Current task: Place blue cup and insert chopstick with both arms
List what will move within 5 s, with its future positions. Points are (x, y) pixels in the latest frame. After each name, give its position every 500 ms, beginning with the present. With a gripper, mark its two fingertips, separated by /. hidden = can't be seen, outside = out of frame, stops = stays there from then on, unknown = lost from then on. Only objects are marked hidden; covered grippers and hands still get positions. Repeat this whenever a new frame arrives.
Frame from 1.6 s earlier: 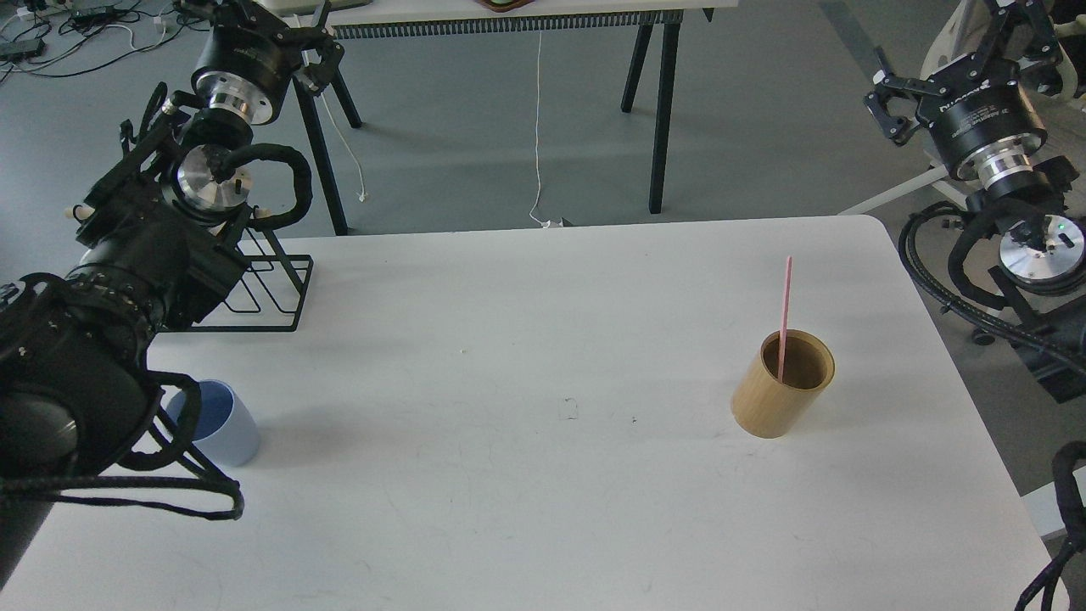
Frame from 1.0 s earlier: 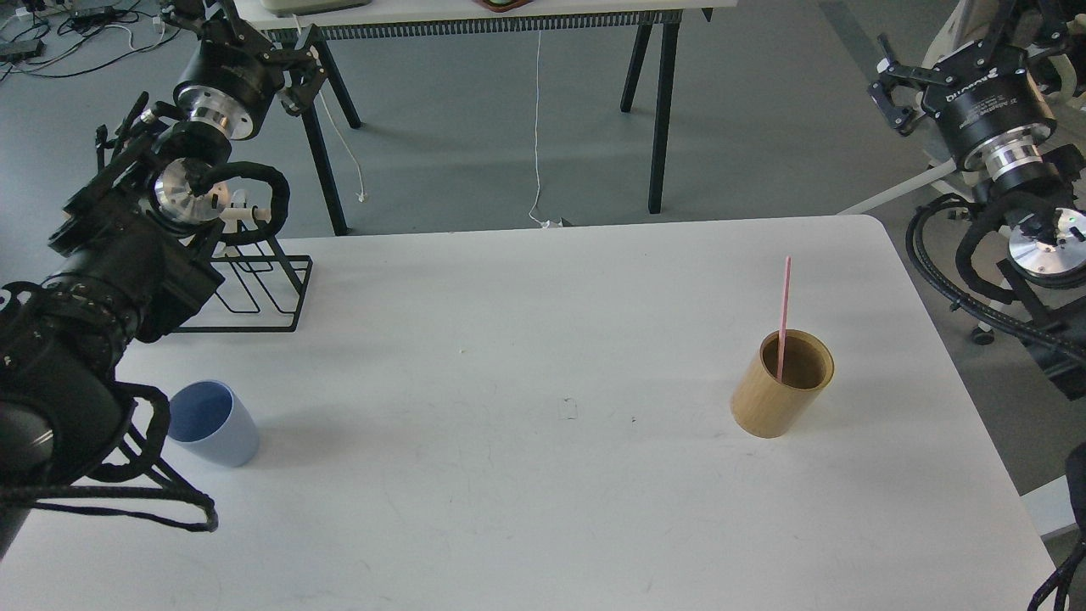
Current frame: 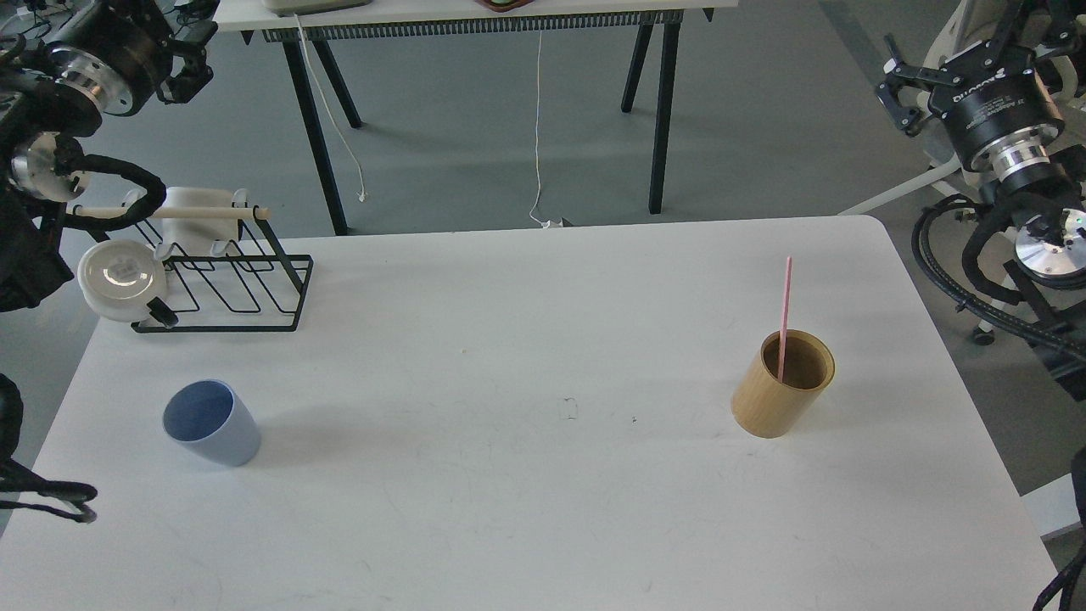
blue cup: (212, 423) (212, 423) (212, 423) (212, 423) (212, 423) (212, 423) (213, 412) (264, 378) (388, 360) (483, 370) (522, 370)
robot's left gripper: outside/(204, 29) outside/(234, 56) (250, 213)/(215, 237) (213, 357)/(165, 354) (192, 402)/(147, 399) (175, 402)/(168, 402) (169, 409)/(169, 409) (223, 360)/(223, 360) (379, 309)/(379, 309) (492, 347)/(492, 347) (527, 345)/(526, 343)
robot's right gripper: outside/(892, 37) outside/(888, 41) outside/(896, 37) outside/(893, 41) outside/(888, 43) outside/(889, 42) outside/(889, 41) outside/(903, 0) outside outside outside

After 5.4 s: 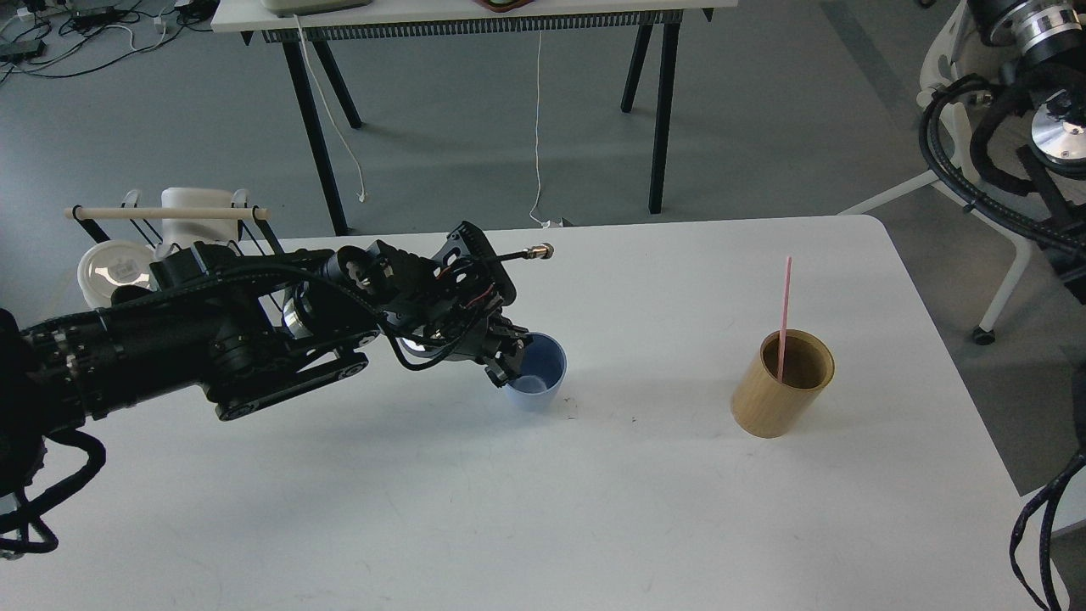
robot's left gripper: (523, 346)/(521, 343) (529, 348)/(525, 343) (529, 353)/(521, 341) (579, 286)/(537, 247) outside/(521, 47) outside outside outside/(289, 6) outside/(286, 7) outside/(290, 10) outside/(288, 15)
robot's right gripper: outside outside outside outside outside outside (838, 65)/(882, 85) (783, 255)/(818, 241) (755, 293)/(781, 285) (764, 309)/(776, 304) (774, 304)/(774, 304)

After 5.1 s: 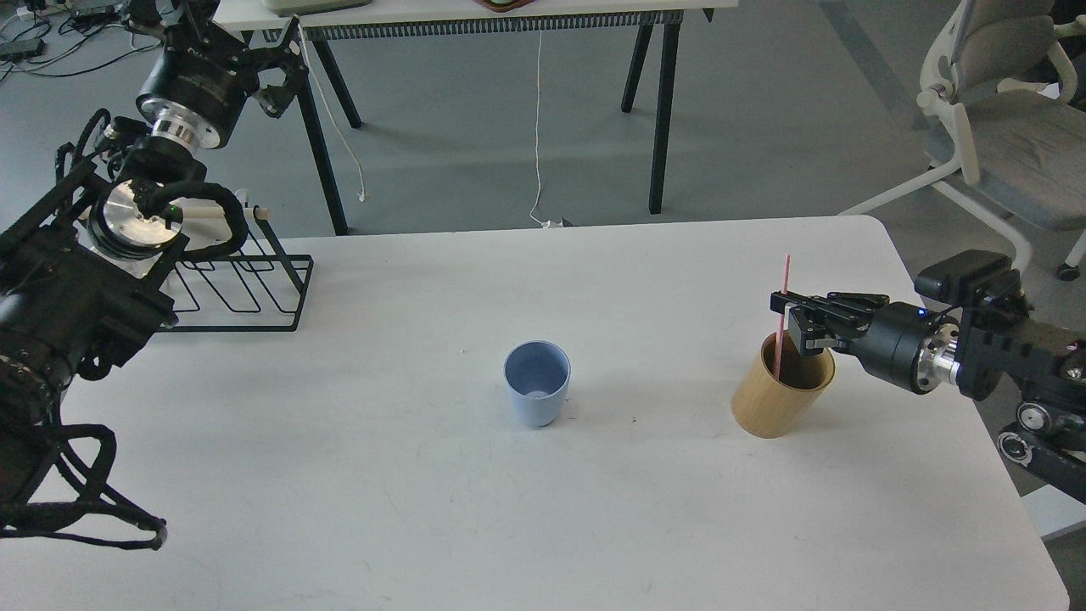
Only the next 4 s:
pink chopstick: (781, 334) (826, 291) (776, 181) (624, 261) (580, 274) (545, 292) (547, 333) (530, 334) (535, 334)
robot's right gripper: (778, 302)/(778, 302) (849, 222)/(849, 222) (768, 129)/(768, 129) (613, 246)/(614, 246) (570, 254)/(570, 253) (542, 264)/(543, 263) (536, 282)/(557, 267) (604, 93)/(644, 109) outside

